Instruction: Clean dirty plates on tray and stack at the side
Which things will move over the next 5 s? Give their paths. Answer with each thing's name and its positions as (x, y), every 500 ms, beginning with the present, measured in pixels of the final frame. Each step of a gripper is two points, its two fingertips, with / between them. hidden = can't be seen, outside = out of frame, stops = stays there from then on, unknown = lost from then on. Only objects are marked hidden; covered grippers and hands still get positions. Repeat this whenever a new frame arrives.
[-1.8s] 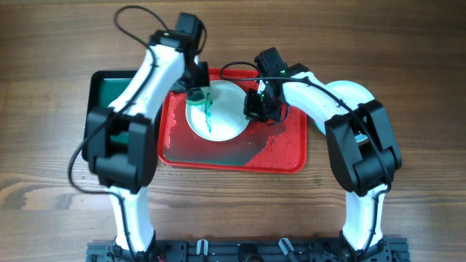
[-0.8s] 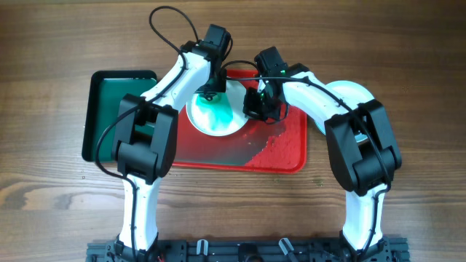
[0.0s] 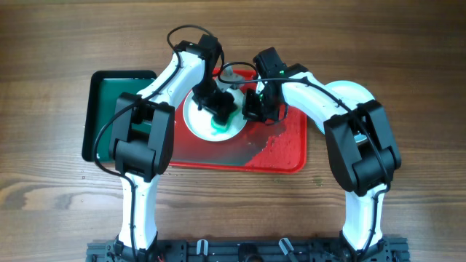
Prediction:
white plate with green smears: (215, 112) (214, 114) (215, 113) (214, 109) (213, 113) (222, 104) (236, 88) (244, 79) (240, 100) (295, 104) (339, 103)
green sponge: (224, 119) (206, 117) (210, 111) (217, 97) (216, 116) (189, 90) (174, 74) (173, 74) (173, 74) (172, 76) (159, 79)
robot's left gripper: (226, 117)/(226, 117) (202, 91)/(202, 91) (224, 126)/(224, 126) (206, 86)/(206, 86) (218, 123)/(218, 123) (180, 60)/(180, 60) (172, 64)/(172, 64) (171, 65)/(172, 65) stops
robot's right gripper: (245, 118)/(246, 118) (245, 116)/(245, 116) (245, 118)/(245, 118) (245, 115)/(246, 115) (244, 117)/(244, 117) (244, 109)/(244, 109) (267, 84)/(267, 84) (261, 79)/(261, 79) (254, 89)/(254, 89) (320, 84)/(320, 84) (376, 128)/(377, 128)

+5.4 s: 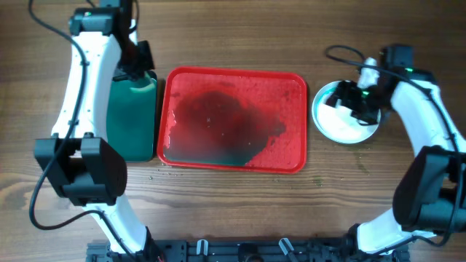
green sponge: (142, 83) (135, 119) (134, 115) stops
robot's left gripper: (139, 74)/(139, 74) (129, 112)/(139, 109) (89, 75)/(129, 65) (90, 76)/(129, 66) (90, 76)/(129, 67) (90, 76)/(129, 67) (90, 76)/(129, 66) (66, 69)/(120, 60) (91, 108)/(137, 104) (108, 130)/(149, 128) (118, 140)/(156, 137)
robot's right gripper: (321, 100)/(348, 111) (279, 103)/(309, 106) (293, 67)/(329, 67) (340, 87)/(378, 100) (328, 128)/(371, 117) (321, 139)/(361, 128) stops

